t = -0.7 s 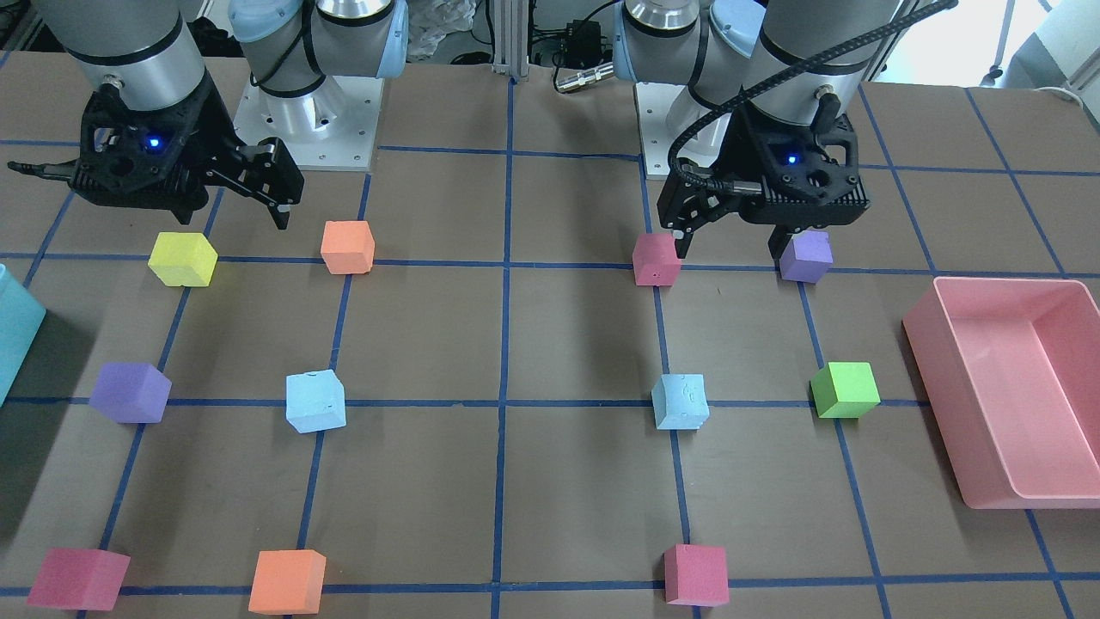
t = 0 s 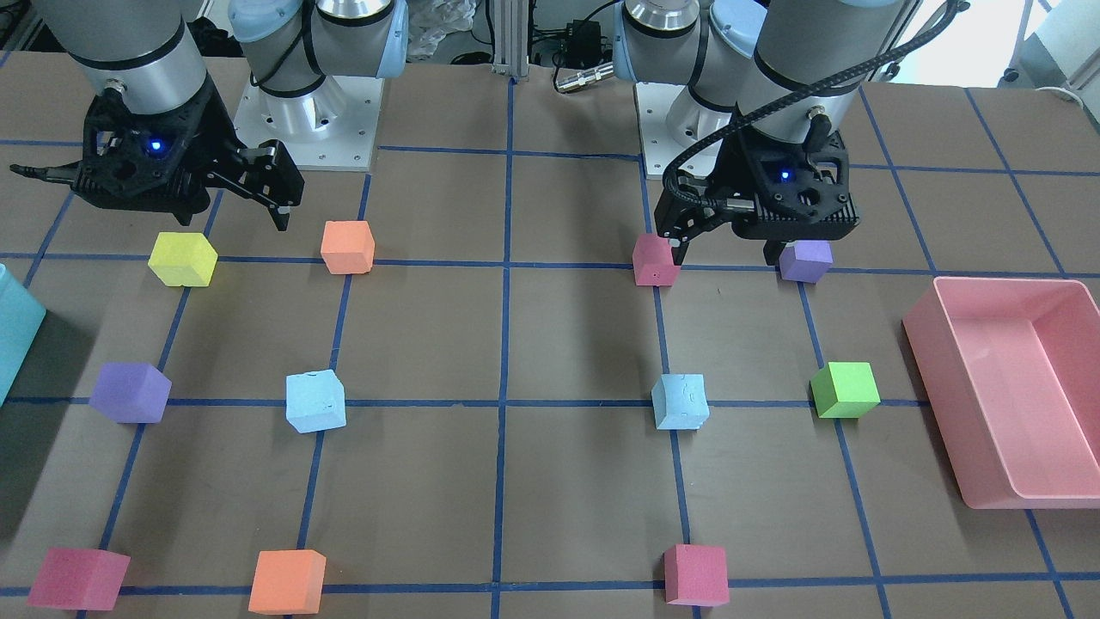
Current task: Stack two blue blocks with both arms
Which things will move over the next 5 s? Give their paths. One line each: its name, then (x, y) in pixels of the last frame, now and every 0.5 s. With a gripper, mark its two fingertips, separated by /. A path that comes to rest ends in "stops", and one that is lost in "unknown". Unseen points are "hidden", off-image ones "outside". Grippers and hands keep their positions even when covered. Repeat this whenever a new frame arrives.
light blue block: (314, 401) (314, 401) (314, 401) (314, 401) (314, 401) (314, 401) (314, 401) (338, 410) (377, 425) (428, 435) (479, 444)
robot's left gripper: (762, 260)/(678, 260) (749, 283)/(671, 283) (719, 333)/(651, 334) (712, 362)/(649, 364) (703, 381)/(642, 382) (700, 395)/(640, 395) (701, 402)/(643, 404) (691, 400)/(654, 403) (696, 403)/(660, 406) (700, 400)/(663, 403) (704, 390)/(665, 393)
robot's right gripper: (282, 223)/(194, 219) (287, 215)/(200, 211) (281, 218)/(194, 213) (294, 282)/(213, 278) (312, 370)/(238, 372) (331, 393)/(263, 398) (340, 395)/(274, 401) (336, 400)/(297, 403) (389, 419)/(347, 421) (489, 436)/(451, 434) (511, 445)/(474, 443)

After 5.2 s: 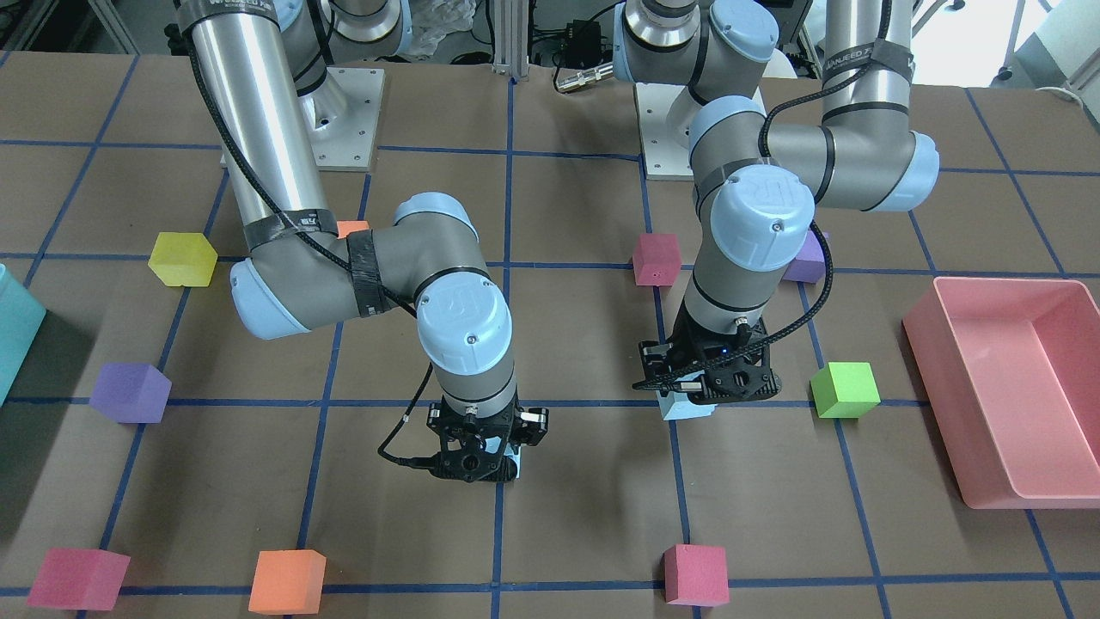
light blue block: (684, 390) (660, 388) (636, 386) (612, 384) (554, 399) (531, 409) (517, 417) (502, 425) stops
robot's left gripper: (703, 387)/(664, 391) (699, 383)/(660, 387) (692, 383)/(652, 388) (639, 380)/(599, 385) (575, 395)/(534, 397) (540, 422)/(498, 424) (522, 421)/(482, 423) (520, 427)/(479, 428) (529, 427)/(467, 429) (574, 415)/(498, 416) (668, 340)/(589, 336)
robot's right gripper: (512, 445)/(476, 442) (523, 439)/(472, 437) (516, 436)/(447, 431) (433, 387)/(356, 375) (341, 316)/(257, 305) (318, 256)/(233, 249) (321, 232)/(236, 228) (320, 234)/(235, 232) stops

